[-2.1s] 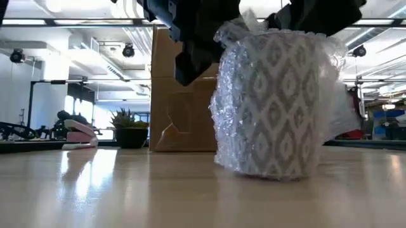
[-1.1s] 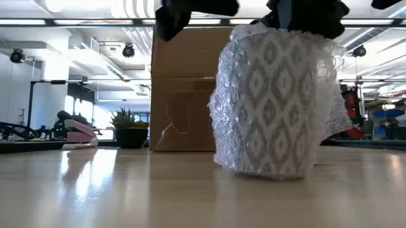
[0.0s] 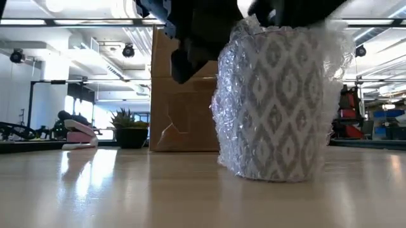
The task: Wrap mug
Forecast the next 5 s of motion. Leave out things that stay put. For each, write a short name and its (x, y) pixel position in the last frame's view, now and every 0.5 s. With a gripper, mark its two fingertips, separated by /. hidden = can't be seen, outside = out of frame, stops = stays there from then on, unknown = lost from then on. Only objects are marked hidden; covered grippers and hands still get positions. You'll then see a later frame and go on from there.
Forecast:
left gripper: (181, 83)/(247, 52) (177, 80)/(246, 45) (180, 80)/(248, 46) (182, 82)/(249, 50) (183, 83)/(249, 51) (184, 84)/(251, 51) (187, 82)/(255, 50) (190, 81)/(259, 48) (191, 80)/(261, 47) stops
right gripper: (270, 37)/(285, 41) (289, 50)/(305, 52) (292, 35)/(307, 36) (320, 47)/(336, 46) (342, 78)/(364, 75) (311, 16)/(327, 15) (299, 18)/(314, 20) (286, 21)/(300, 24) (273, 25)/(288, 29) (271, 23)/(290, 27) (282, 17)/(300, 21)

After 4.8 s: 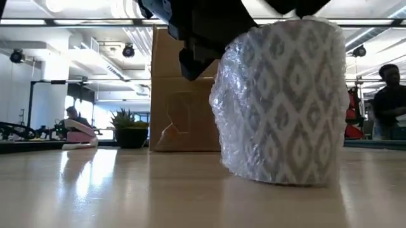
diamond-patterned mug: (287, 103) (290, 102) (294, 102) (297, 101) (298, 101) (299, 101) (312, 99) (314, 99) (316, 99) (318, 99) (309, 87)
bubble wrap sheet: (282, 101) (285, 101) (288, 100) (291, 99) (292, 99) (294, 99) (306, 98) (308, 98) (310, 98) (312, 99) (305, 87)
left gripper: (191, 80)/(262, 46) (191, 78)/(263, 44) (191, 77)/(263, 42) (191, 76)/(264, 41) (192, 77)/(266, 41) (193, 79)/(268, 42) (197, 76)/(277, 35) (199, 77)/(279, 36) (201, 77)/(280, 36) (202, 77)/(280, 37) (182, 50)/(240, 15)
right gripper: (283, 14)/(301, 18) (282, 21)/(300, 25) (280, 27)/(299, 31) (278, 32)/(297, 36) (275, 29)/(294, 33) (289, 38)/(308, 41) (295, 27)/(314, 30) (301, 37)/(320, 39) (299, 52)/(344, 69) (296, 67)/(368, 98) (284, 63)/(359, 98)

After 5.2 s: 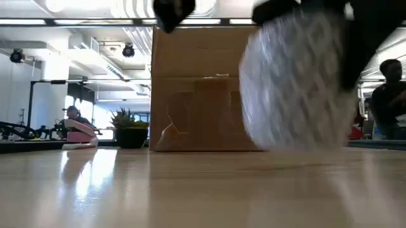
diamond-patterned mug: (302, 80) hidden hidden (228, 39) hidden hidden hidden hidden hidden hidden hidden
bubble wrap sheet: (299, 80) hidden hidden (228, 39) hidden hidden hidden hidden hidden hidden hidden
left gripper: (167, 32)/(213, 0) (119, 15)/(159, 1) (114, 38)/(157, 27) (116, 45)/(159, 35) (115, 45)/(158, 31) (112, 48)/(151, 28) (108, 51)/(144, 24) (103, 73)/(139, 47) (105, 77)/(140, 47) (104, 84)/(140, 59) (102, 100)/(133, 71)
right gripper: (276, 57)/(346, 91) outside outside (208, 46)/(243, 44) (217, 65)/(242, 61) (248, 44)/(253, 36) (279, 24)/(265, 11) (310, 52)/(286, 34) (325, 85)/(301, 60) (338, 94)/(310, 70) (341, 96)/(315, 70)

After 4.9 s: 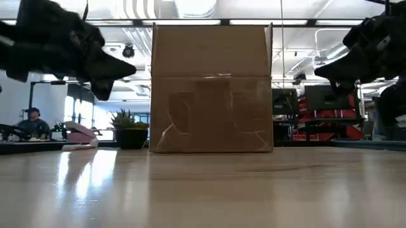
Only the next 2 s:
left gripper: (103, 99)/(136, 70) (96, 104)/(124, 76) (79, 91)/(105, 58) (80, 92)/(106, 65) (81, 94)/(107, 71)

